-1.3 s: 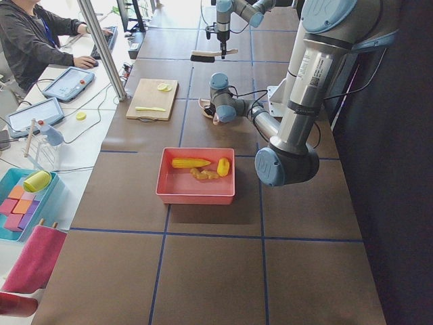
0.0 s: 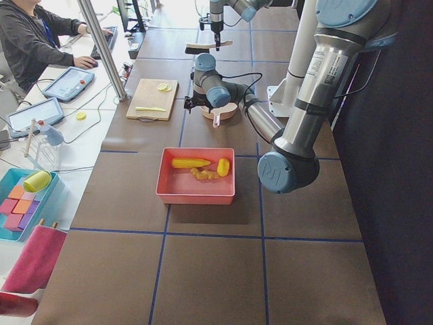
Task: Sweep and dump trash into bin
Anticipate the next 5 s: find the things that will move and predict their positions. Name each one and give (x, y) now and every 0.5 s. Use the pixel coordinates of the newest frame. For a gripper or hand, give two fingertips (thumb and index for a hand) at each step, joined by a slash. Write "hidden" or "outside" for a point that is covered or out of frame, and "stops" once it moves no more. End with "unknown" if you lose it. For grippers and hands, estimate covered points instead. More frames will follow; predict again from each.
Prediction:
wooden hand brush with black bristles: (205, 47) (204, 40) (204, 35) (204, 30) (212, 28) (219, 28) (220, 30) (222, 33) stops
hand on the right: (106, 35)/(112, 32) (106, 35)/(112, 32) (105, 35)/(112, 32) (104, 35)/(111, 32) (95, 34)/(100, 31) (87, 33)/(90, 30) (85, 33)/(89, 30) (84, 32)/(87, 29) (78, 36)/(82, 32) (67, 44)/(71, 41) (57, 53)/(61, 51)
robot's left gripper: (191, 113)/(209, 113) (180, 135)/(199, 131) (169, 182)/(185, 168) (174, 238)/(185, 216) (182, 250)/(189, 224) (182, 249)/(190, 224) (182, 247)/(189, 222) (183, 245)/(191, 220) stops
robot's right gripper: (219, 52)/(219, 50) (218, 44)/(217, 42) (217, 37)/(217, 34) (219, 32)/(218, 30) (225, 30)/(225, 27) (232, 32)/(232, 30) (234, 36)/(234, 34) (235, 38)/(235, 36) (234, 36)/(234, 31) (230, 16)/(228, 10) (236, 2)/outside

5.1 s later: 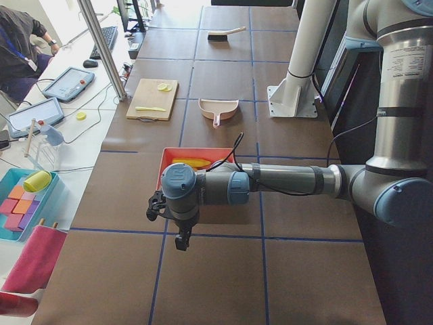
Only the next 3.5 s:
hand on the right: (55, 54)/(60, 51) outside outside outside outside outside outside (53, 38)/(59, 43)

